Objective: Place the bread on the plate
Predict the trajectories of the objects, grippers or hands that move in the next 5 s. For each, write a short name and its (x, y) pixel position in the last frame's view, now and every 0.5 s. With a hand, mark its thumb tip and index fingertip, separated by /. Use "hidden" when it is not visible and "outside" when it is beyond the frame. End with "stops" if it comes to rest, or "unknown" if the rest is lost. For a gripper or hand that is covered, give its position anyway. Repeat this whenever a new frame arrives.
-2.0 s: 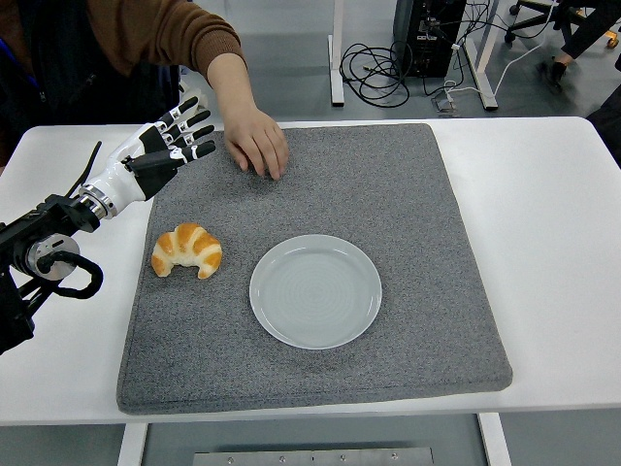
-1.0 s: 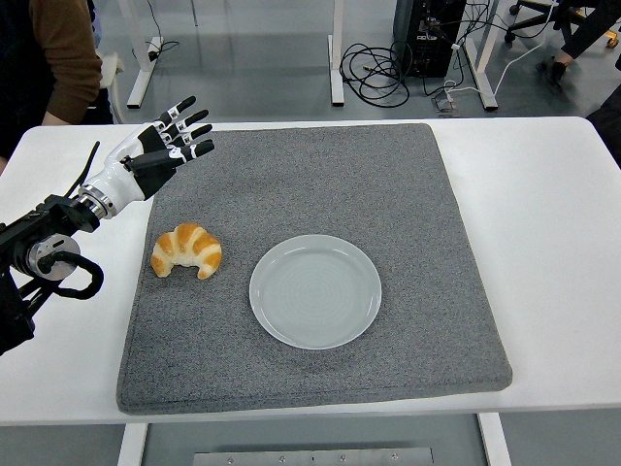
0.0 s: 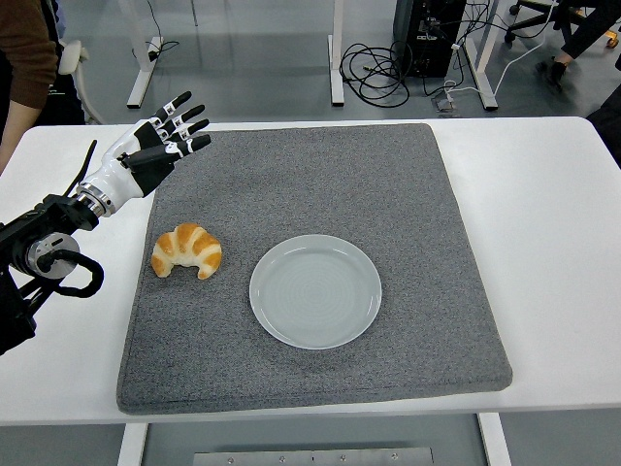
white and black robot hand: (210, 139)/(190, 93) (205, 132)/(186, 85) (196, 122)/(188, 54) (191, 167)/(210, 83) (181, 222)/(216, 137) (183, 250)/(214, 169) (191, 268)/(218, 188) (203, 269)/(225, 191) (211, 263)/(235, 203) (215, 258)/(230, 235) (215, 252)/(229, 235)

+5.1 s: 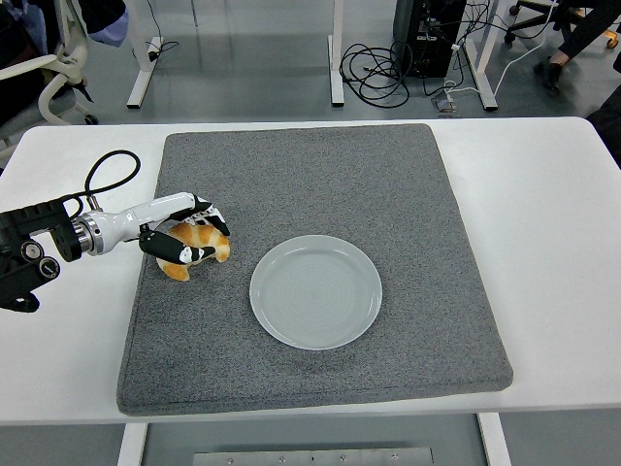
croissant bread: (192, 249) (184, 190) (172, 108) (247, 112) (318, 160) (329, 234) (323, 274) (314, 279) (306, 277) stops
white and black robot hand: (214, 250)/(229, 234) (207, 191)/(222, 174) (197, 110)/(212, 92) (273, 116)/(290, 98) (342, 168)/(360, 152) (352, 244)/(372, 233) (343, 285)/(364, 275) (334, 289)/(353, 279) (326, 286)/(348, 270) (326, 288)/(354, 256) (323, 286)/(359, 221)
human hand on the right: outside outside outside outside outside outside outside outside outside (27, 106)/(31, 114) (2, 96)/(5, 107)
human hand on the left: outside outside outside outside outside outside outside outside outside (10, 96)/(4, 101) (5, 82)/(2, 87)

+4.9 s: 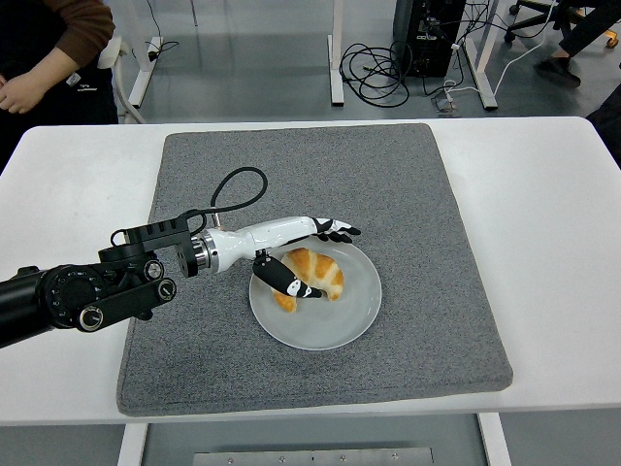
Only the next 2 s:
white and black robot hand: (322, 293)/(360, 232) (327, 258)/(354, 180) (293, 164)/(295, 92) (247, 130)/(240, 77) (228, 112)/(211, 62)
human hand on the right: (0, 97)/(3, 108) (9, 93)/(15, 102) (0, 98)/(13, 106) (0, 97)/(13, 108) outside

